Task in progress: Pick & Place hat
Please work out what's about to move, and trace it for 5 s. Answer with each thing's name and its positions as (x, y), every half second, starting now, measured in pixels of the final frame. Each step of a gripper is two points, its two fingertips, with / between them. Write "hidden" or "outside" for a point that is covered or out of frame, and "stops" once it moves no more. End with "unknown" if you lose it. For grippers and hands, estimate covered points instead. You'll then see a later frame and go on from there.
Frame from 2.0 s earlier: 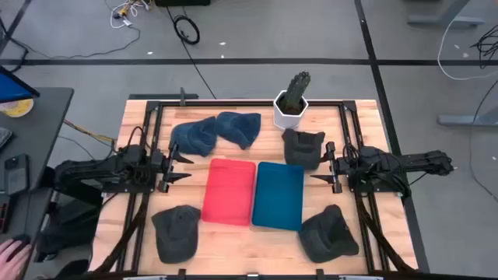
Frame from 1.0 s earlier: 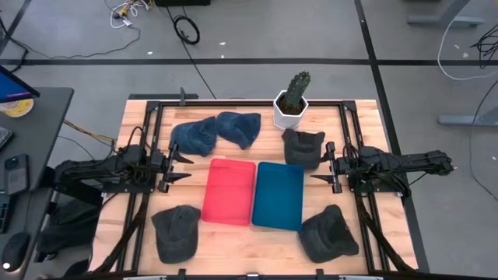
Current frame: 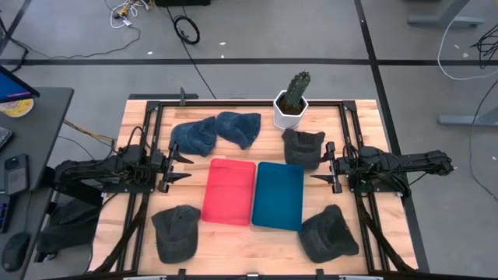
robot's right gripper: (311, 176)/(309, 164) (311, 176)/(309, 164) (311, 176)/(309, 164) (311, 176)/(309, 164) (311, 176)/(309, 164) (311, 176)/(309, 164) (311, 176)/(309, 164) (316, 169)/(316, 156) (355, 150)/(357, 136) (403, 139)/(407, 125) (400, 113)/(404, 101)

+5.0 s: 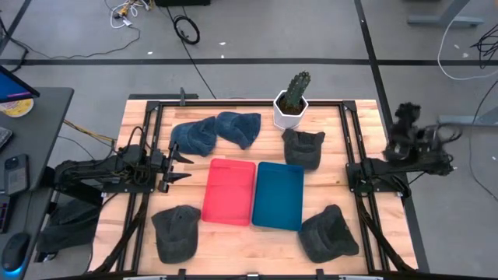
robot's right gripper: (400, 113)/(404, 101) (376, 103)/(378, 89) (355, 92)/(363, 81) (344, 82)/(356, 74) (339, 100)/(349, 91) (334, 118)/(342, 109) (315, 133)/(320, 123) (309, 133)/(314, 123) (306, 136)/(311, 126) (304, 143)/(306, 132) (305, 145)/(309, 136)

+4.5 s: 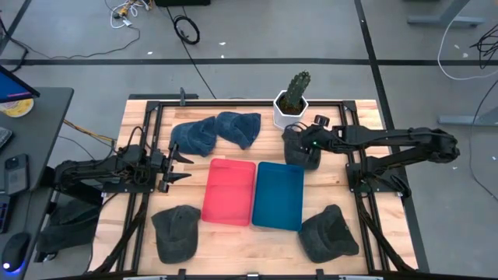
dark grey cap: (303, 149) (303, 148) (304, 147) (303, 149) (299, 157) (295, 165) (290, 175) (284, 186) (281, 193) (276, 198) (276, 198)
robot's right gripper: (304, 143)/(306, 132) (305, 145)/(309, 136) (304, 149)/(308, 141) (309, 144)/(309, 144) (310, 138)/(310, 138) (302, 152)/(302, 152) (295, 173)/(295, 173) (288, 183)/(288, 182) (284, 188)/(284, 186) (284, 191)/(284, 184) (285, 196)/(284, 188)

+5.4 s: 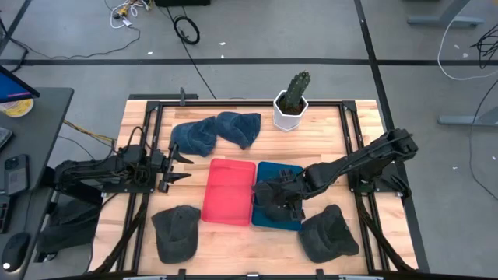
robot's right gripper: (283, 203)/(281, 196) (283, 202)/(283, 199) (286, 198)/(286, 197) (287, 198)/(287, 196) (292, 198)/(293, 192) (303, 200)/(306, 195) (316, 219)/(320, 215) (326, 235)/(332, 232) (323, 240)/(328, 237) (323, 238)/(329, 235) (325, 238)/(325, 237)

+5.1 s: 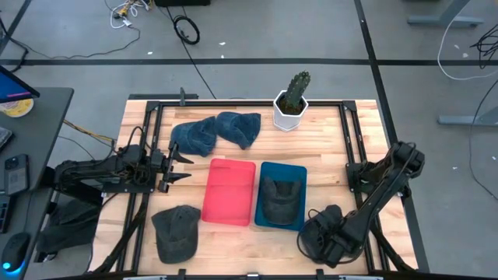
dark grey cap: (328, 236) (327, 224) (296, 204) (290, 202) (283, 199) (278, 198) (278, 200) stops
robot's right gripper: (325, 238)/(326, 237) (329, 225)/(329, 225) (304, 204)/(304, 204) (286, 195)/(286, 195) (288, 199)/(288, 199) (285, 201)/(285, 200) (284, 206)/(284, 202) (270, 195)/(269, 190) (267, 185)/(267, 185) (270, 188)/(270, 188) (271, 187)/(271, 187)

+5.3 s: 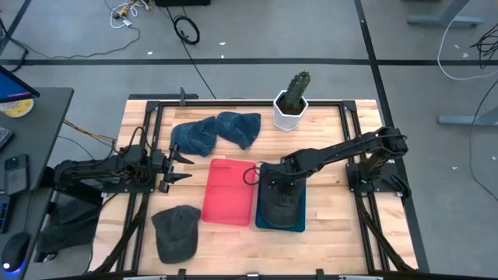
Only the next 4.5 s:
robot's left gripper: (194, 164)/(191, 175) (194, 164)/(191, 175) (194, 164)/(191, 175) (194, 164)/(191, 175) (194, 164)/(191, 175) (194, 164)/(191, 175) (194, 164)/(191, 175) (194, 159)/(192, 170) (194, 154)/(193, 165) (193, 147)/(194, 157)
robot's right gripper: (283, 188)/(283, 188) (296, 187)/(296, 187) (293, 194)/(293, 194) (295, 192)/(295, 192) (276, 190)/(276, 190) (261, 188)/(261, 187) (273, 175)/(273, 175) (303, 173)/(303, 172) (318, 172)/(318, 171) (311, 172)/(311, 171)

